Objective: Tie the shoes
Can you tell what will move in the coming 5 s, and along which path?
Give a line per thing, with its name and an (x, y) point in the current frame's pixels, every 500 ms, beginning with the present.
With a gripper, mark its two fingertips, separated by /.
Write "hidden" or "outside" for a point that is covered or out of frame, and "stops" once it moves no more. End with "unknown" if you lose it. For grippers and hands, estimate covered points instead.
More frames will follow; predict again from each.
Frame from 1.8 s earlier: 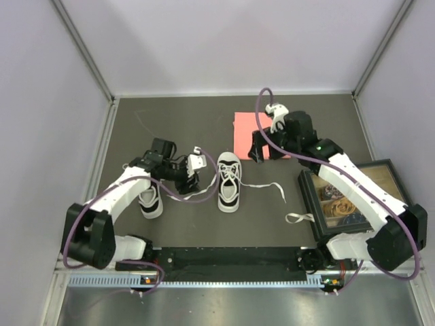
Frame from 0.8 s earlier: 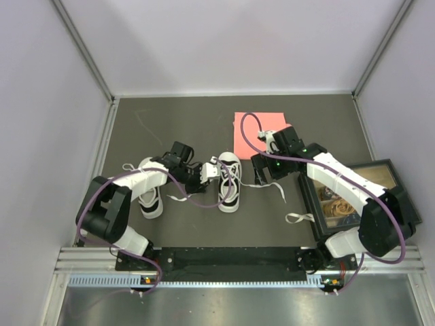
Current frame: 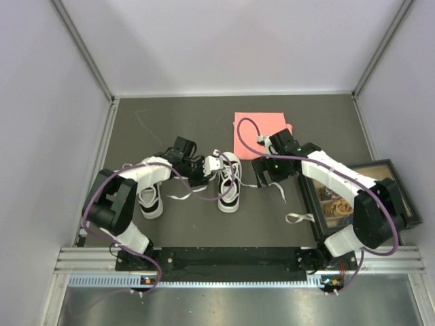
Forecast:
white shoelace: (229, 182) (229, 182) (229, 181) (231, 181) (231, 181) (231, 181) (230, 178) (225, 173) (224, 175) stops
robot's left gripper: (208, 180)/(209, 183) (208, 179)/(209, 182) (212, 178)/(212, 178) (220, 173)/(220, 173) (220, 172)/(220, 172) (221, 173)/(221, 173) (221, 174)/(221, 174) (221, 176)/(221, 176) (222, 177)/(222, 177) (223, 176)/(223, 176) (224, 170)/(224, 170)
robot's right gripper: (260, 186)/(278, 178) (259, 187)/(278, 179) (262, 190)/(279, 184) (267, 193)/(278, 190) (270, 193)/(281, 190) (273, 190)/(285, 187) (275, 179)/(275, 179) (222, 128)/(222, 128) (201, 155)/(213, 152) (218, 160)/(228, 158) (219, 165)/(226, 164)

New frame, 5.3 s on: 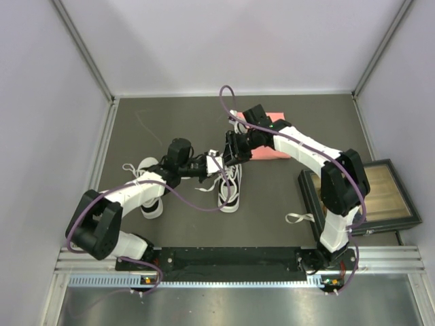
robot's left gripper: (225, 170)/(225, 170) (224, 171)/(224, 171) (202, 155)/(206, 165) (203, 154)/(206, 163) (207, 161)/(208, 167) (207, 163)/(207, 165) (205, 167)/(205, 167) (203, 170)/(203, 170) (204, 157)/(204, 157) (207, 166)/(207, 166) (217, 185)/(217, 185)

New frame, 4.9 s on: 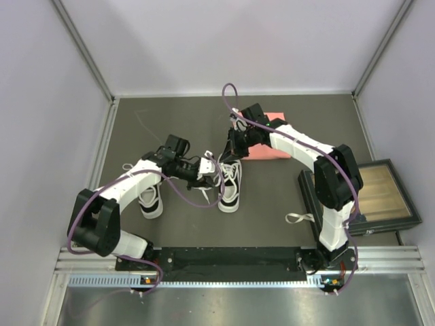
robot's left gripper: (214, 186)/(214, 186) (225, 175)/(225, 175) (224, 174)/(224, 174) (221, 178)/(221, 178) (221, 177)/(221, 177) (219, 175)/(219, 175) (222, 170)/(222, 170) (222, 173)/(222, 173) (225, 173)/(225, 173) (226, 167)/(226, 167) (228, 170)/(228, 170)
robot's right gripper: (220, 161)/(220, 161) (217, 162)/(217, 162) (217, 159)/(222, 161) (226, 158)/(231, 160) (227, 164)/(232, 165) (230, 168)/(230, 168) (230, 165)/(230, 165) stops

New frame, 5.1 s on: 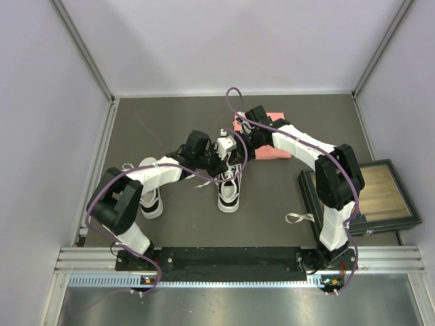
robot's left gripper: (228, 170)/(228, 170) (229, 172)/(229, 172) (229, 172)/(229, 172) (229, 172)/(229, 172) (230, 172)/(230, 172) (229, 172)/(229, 172) (229, 172)/(229, 172) (228, 170)/(229, 172) (210, 156)/(215, 162) (219, 153)/(224, 157) (225, 156)/(225, 156)
robot's right gripper: (228, 164)/(228, 164) (227, 163)/(233, 165) (239, 165)/(241, 165) (236, 168)/(237, 169) (230, 166)/(232, 167) stops

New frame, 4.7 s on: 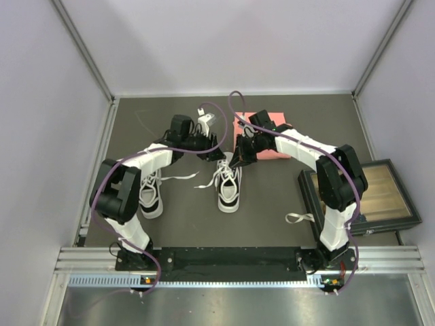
robot's left gripper: (221, 154)/(226, 157) (225, 156)/(225, 156) (215, 156)/(215, 156) (208, 161)/(208, 161) (203, 162)/(203, 162) (203, 163)/(208, 166) (207, 169)/(211, 173) (216, 171)/(219, 174) (219, 173)/(219, 173) stops
robot's right gripper: (229, 167)/(229, 167) (231, 168)/(231, 168) (235, 167)/(235, 167) (243, 175)/(243, 175) (245, 176)/(245, 176) (243, 176)/(243, 176) stops

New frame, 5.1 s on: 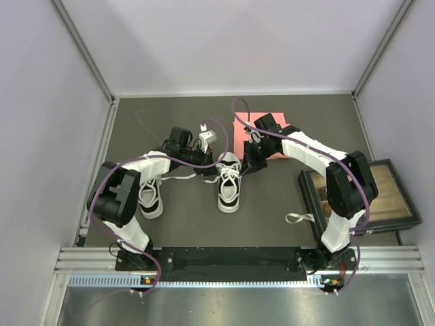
robot's left gripper: (220, 173)/(220, 174) (220, 176)/(220, 176) (221, 177)/(221, 177) (220, 177)/(220, 177) (214, 177)/(214, 177) (211, 180)/(211, 181) (217, 178)/(219, 181) (221, 180)/(221, 180) (217, 182)/(217, 182) (214, 186)/(214, 186) (212, 187)/(212, 187)
robot's right gripper: (241, 174)/(241, 174) (241, 174)/(241, 174) (241, 174)/(241, 174) (241, 174)/(241, 174) (240, 173)/(240, 173) (239, 174)/(240, 174) (239, 174)/(239, 174) (239, 174)/(239, 174) (239, 171)/(242, 171) (235, 164)/(239, 166) (233, 165)/(237, 167)

